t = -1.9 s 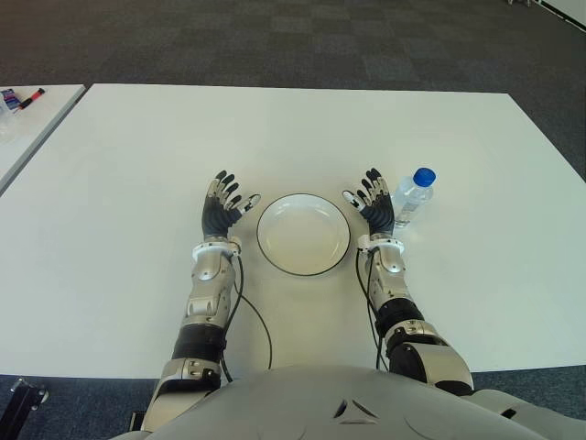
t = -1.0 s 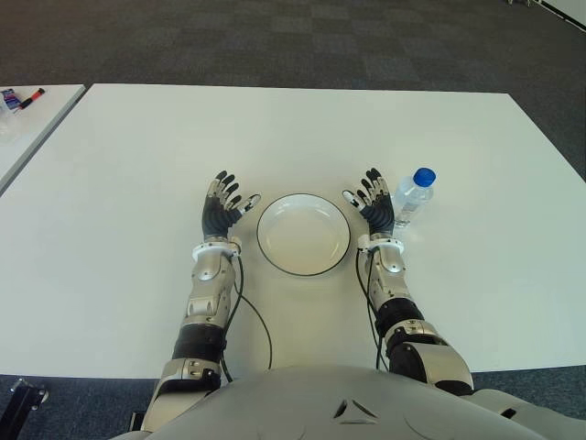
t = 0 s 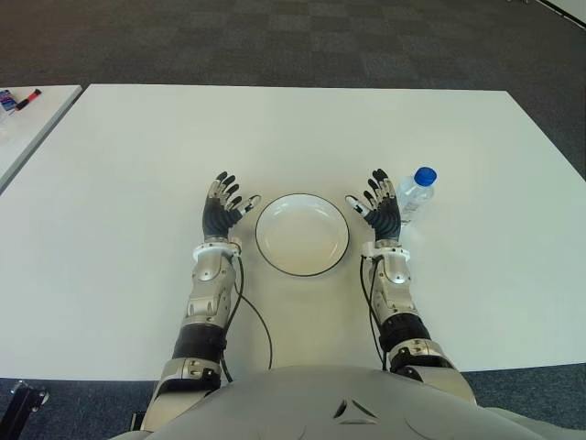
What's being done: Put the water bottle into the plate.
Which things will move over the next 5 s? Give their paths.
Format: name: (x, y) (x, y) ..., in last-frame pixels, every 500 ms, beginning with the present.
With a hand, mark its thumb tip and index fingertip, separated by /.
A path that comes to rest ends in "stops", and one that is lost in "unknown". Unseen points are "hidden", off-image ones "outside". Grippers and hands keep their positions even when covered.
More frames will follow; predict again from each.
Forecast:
right robot hand: (347, 197)/(379, 170) (354, 190)/(397, 139) (371, 188)/(429, 125) (383, 199)/(449, 125) (396, 201)/(469, 120) (414, 165)/(495, 94) (417, 169)/(502, 104) (430, 168)/(508, 107) (435, 165)/(505, 111) (434, 168)/(496, 117) (430, 173)/(485, 124)

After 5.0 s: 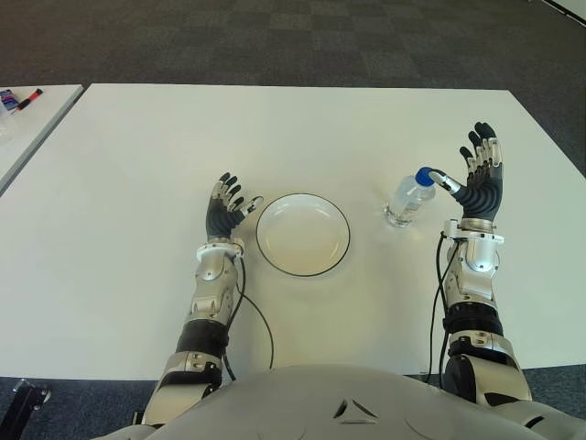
clear water bottle with blue cap: (410, 199) (410, 199) (410, 199) (410, 199) (408, 198) (406, 197) (405, 197) (405, 197) (405, 197) (403, 196) (399, 194)
right robot hand: (430, 173)/(485, 124) (430, 174)/(484, 125) (430, 174)/(484, 125) (426, 176)/(477, 127) (407, 185)/(441, 140) (395, 191)/(418, 148) (394, 192)/(416, 149) (393, 193)/(414, 150) (392, 192)/(413, 153) (387, 195)/(407, 162) (380, 200)/(397, 172)

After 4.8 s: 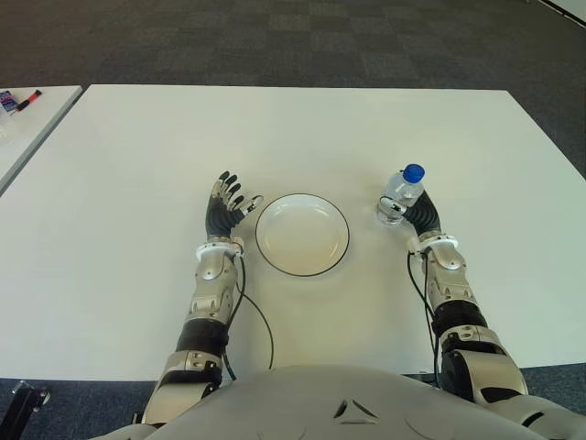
clear water bottle with blue cap: (400, 195) (396, 193) (395, 191) (395, 190) (396, 190) (400, 189) (401, 192) (398, 192) (392, 192) (383, 192) (370, 192)
right robot hand: (382, 200)/(400, 171) (377, 200)/(393, 173) (374, 200)/(390, 173) (373, 200)/(389, 173) (374, 198)/(391, 174) (380, 192)/(396, 177) (383, 190)/(397, 179) (380, 191)/(395, 179) (373, 193)/(389, 178) (362, 196)/(376, 176) (349, 205)/(359, 177)

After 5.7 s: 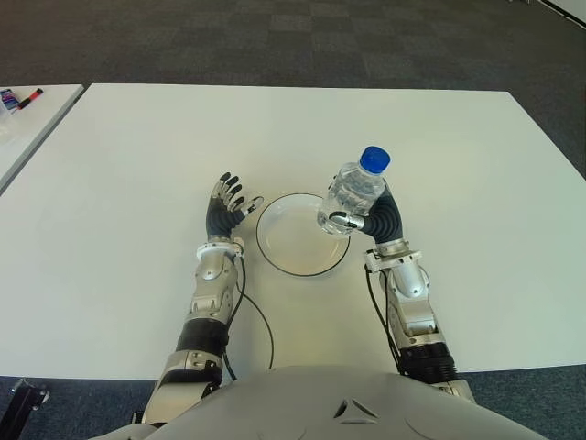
clear water bottle with blue cap: (353, 192) (340, 200) (327, 208) (315, 216) (308, 210) (307, 206) (307, 202) (307, 200) (309, 198) (316, 207) (316, 213)
right robot hand: (331, 217)/(334, 178) (320, 225)/(324, 185) (309, 233)/(315, 193) (298, 240)/(305, 201) (291, 227)/(300, 195) (290, 221)/(299, 191) (290, 216)/(299, 187) (289, 214)/(299, 185) (291, 213)/(305, 181) (303, 218)/(318, 178) (310, 219)/(319, 172)

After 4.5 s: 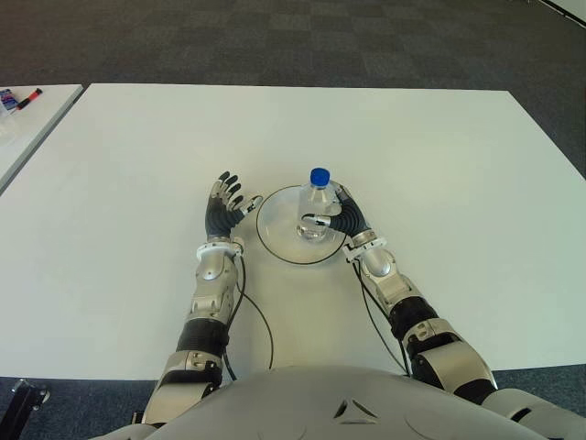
clear water bottle with blue cap: (316, 207) (316, 213) (316, 219) stops
right robot hand: (303, 218)/(318, 178) (310, 219)/(319, 172) (316, 220)/(321, 166) (321, 217)/(324, 162) (324, 213)/(328, 158) (327, 209)/(332, 155) (335, 202)/(340, 150) (340, 194)/(348, 146) (348, 190)/(354, 147) (355, 186)/(369, 155) (363, 182)/(383, 163)

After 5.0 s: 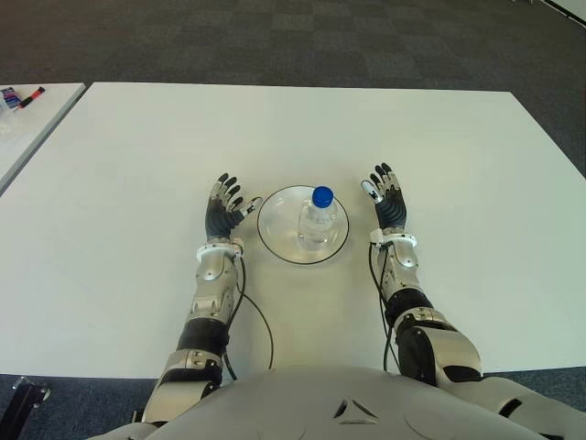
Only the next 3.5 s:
left robot hand: (261, 198)/(227, 173) (254, 195)/(217, 175) (248, 192)/(210, 176) (247, 191)/(210, 176) (248, 191)/(210, 176) stops
right robot hand: (363, 182)/(383, 163) (359, 183)/(382, 167) (354, 184)/(380, 170) (352, 187)/(377, 171) (350, 189)/(374, 171) (349, 191)/(373, 171) stops

